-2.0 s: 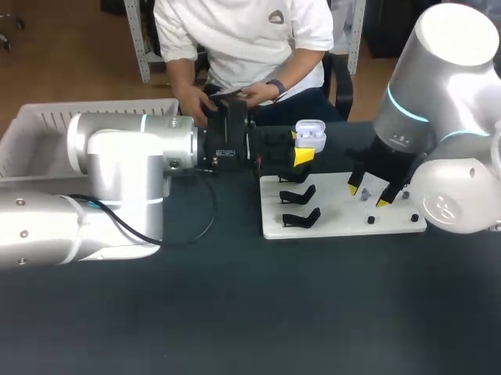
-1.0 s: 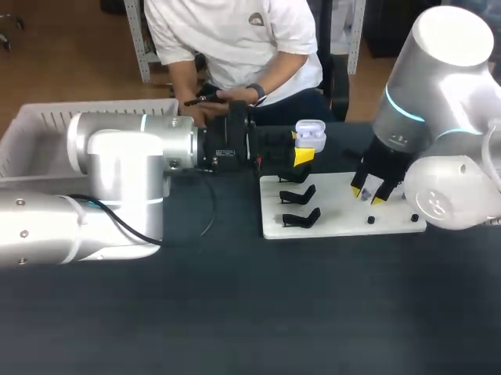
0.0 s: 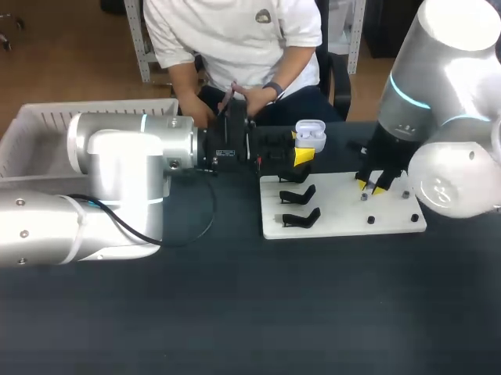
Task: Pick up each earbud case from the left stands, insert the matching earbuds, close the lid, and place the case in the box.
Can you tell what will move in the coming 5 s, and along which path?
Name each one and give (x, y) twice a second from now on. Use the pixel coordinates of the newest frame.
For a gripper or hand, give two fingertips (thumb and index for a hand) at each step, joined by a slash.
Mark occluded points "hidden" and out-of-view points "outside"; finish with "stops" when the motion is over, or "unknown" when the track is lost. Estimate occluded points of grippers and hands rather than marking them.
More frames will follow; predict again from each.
lavender earbud: (369, 187) (373, 176) (367, 169) (350, 160) (329, 150) (316, 140) (312, 134) (310, 134) stops
hand on the right: (233, 84)/(220, 106) (236, 93)/(227, 110) (245, 106)/(243, 122) (254, 119)/(256, 132) (256, 124)/(258, 134) outside outside outside outside outside outside
robot's right gripper: (367, 189)/(375, 192) (372, 175)/(381, 177) (365, 169)/(374, 169) (344, 159)/(352, 157) (322, 150)/(329, 146) (311, 139)/(317, 134) (307, 133)/(314, 128) (306, 135)/(313, 130) (306, 137)/(313, 132) (302, 138)/(313, 131) (302, 137)/(313, 130)

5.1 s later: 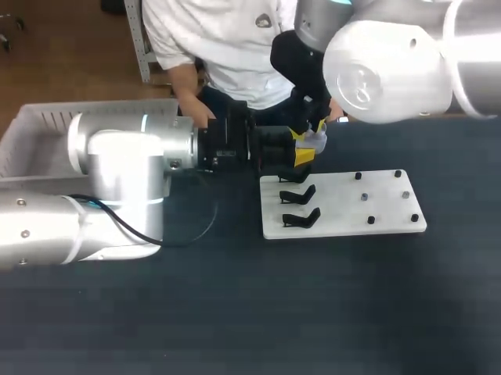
hand on the left: (215, 118)/(207, 131) (215, 118)/(207, 131) (215, 118)/(207, 131) (215, 118)/(207, 131) (215, 118)/(207, 131) (213, 118)/(206, 130) (219, 120)/(211, 133) (260, 125)/(249, 132) (191, 112)/(186, 123) (200, 125)/(192, 133) (214, 119)/(207, 131)
robot's right gripper: (302, 138)/(314, 130) (300, 137)/(314, 128) (299, 132)/(314, 121) (303, 155)/(319, 144) (298, 153)/(313, 143) (293, 147)/(308, 137) (295, 107)/(314, 98) (318, 107)/(339, 102) (318, 120)/(339, 115) (317, 128)/(339, 124) (322, 108)/(356, 103)

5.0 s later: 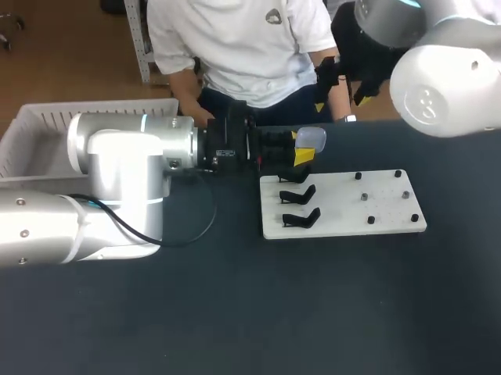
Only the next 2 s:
lavender earbud case: (311, 140) (258, 113) (144, 105) (96, 126) (108, 123)
hand on the left: (214, 119)/(207, 131) (200, 117)/(190, 131) (193, 127)/(183, 132) (198, 128)/(188, 133) (205, 129)/(193, 135)
robot's left gripper: (311, 143)/(313, 151) (259, 116)/(261, 124) (132, 105)/(135, 112) (98, 129)/(100, 135) (114, 127)/(114, 133)
robot's right gripper: (322, 108)/(356, 103) (332, 111)/(380, 114) (311, 126)/(363, 133) (277, 131)/(333, 136) (276, 138)/(332, 144)

